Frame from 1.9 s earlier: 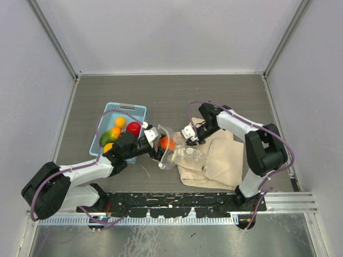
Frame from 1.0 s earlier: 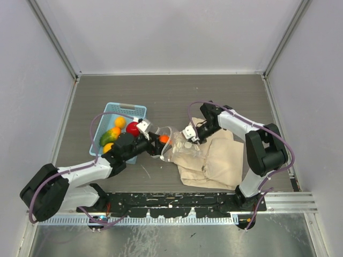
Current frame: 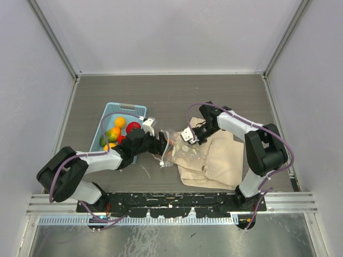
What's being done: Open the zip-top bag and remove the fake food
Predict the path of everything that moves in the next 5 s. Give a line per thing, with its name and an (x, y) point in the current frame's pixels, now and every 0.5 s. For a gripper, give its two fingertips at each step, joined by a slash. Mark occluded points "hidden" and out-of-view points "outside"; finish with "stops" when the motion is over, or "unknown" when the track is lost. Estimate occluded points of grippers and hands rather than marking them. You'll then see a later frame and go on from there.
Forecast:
orange fake fruit: (167, 145) (166, 145) (166, 146) (162, 147) (157, 148) (156, 150) (155, 152) (158, 153) (161, 153) (163, 152) (160, 147)
clear zip-top bag with white dots: (178, 149) (178, 147) (177, 146) (174, 148) (171, 150) (169, 151) (169, 152) (168, 154) (167, 156) (168, 156) (173, 154)
robot's left gripper: (162, 143)/(172, 146) (162, 145)/(172, 147) (159, 142)/(169, 143) (157, 143)/(167, 143) (154, 146)/(167, 148) (150, 148)/(165, 149) (149, 151)/(165, 152) (151, 148)/(158, 147) (151, 150)/(161, 150) (154, 154)/(169, 155) (153, 150)/(165, 150)
robot's right gripper: (187, 145)/(187, 145) (188, 146)/(188, 146) (187, 146)/(187, 146) (187, 146)/(187, 146) (180, 147)/(180, 147) (178, 148)/(178, 148) (178, 148)/(178, 148) (179, 149)/(179, 149) stops

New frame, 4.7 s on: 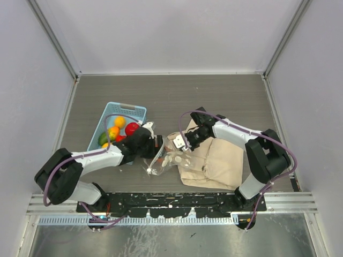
orange fake fruit: (164, 150) (157, 145) (150, 141) (143, 137) (135, 134) (128, 131) (121, 128) (117, 126) (112, 126) (120, 121) (121, 121)
clear zip-top bag with white dots: (168, 156) (177, 152) stops
small yellow fake fruit: (120, 122) (120, 122) (120, 122) (120, 122) (120, 122) (120, 122) (120, 122) (120, 122) (120, 122) (115, 116) hidden
robot's left gripper: (155, 153)/(167, 154) (151, 147)/(163, 148) (144, 144)/(155, 143) (137, 140)/(148, 138) (129, 134)/(141, 132) (120, 131)/(132, 128) (115, 129)/(127, 125) (111, 129)/(122, 123) (105, 130)/(118, 122) (103, 126)/(117, 116) (111, 121)/(124, 114)
robot's right gripper: (179, 150)/(179, 150) (184, 145)/(184, 145) stops

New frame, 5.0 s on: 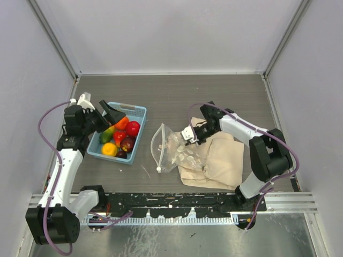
clear zip-top bag with white dots: (176, 149) (179, 135) (176, 108) (169, 110) (168, 114) stops
robot's left gripper: (112, 121)/(124, 114) (119, 121)/(128, 113) (121, 124)/(129, 116) (129, 127)/(138, 121) (123, 121)/(136, 117) (102, 101)/(120, 101) (88, 98)/(109, 102) (91, 107)/(111, 113) (99, 112)/(117, 117) (102, 112)/(119, 117) (103, 112)/(120, 117)
robot's right gripper: (185, 144)/(185, 144) (192, 131)/(192, 131) (193, 112)/(193, 112) (178, 117)/(184, 110) (209, 95)/(222, 84) (225, 75)/(243, 63) (229, 62)/(248, 54) (233, 67)/(254, 60) (234, 73)/(256, 66) (233, 75)/(255, 69) (233, 76)/(255, 69)

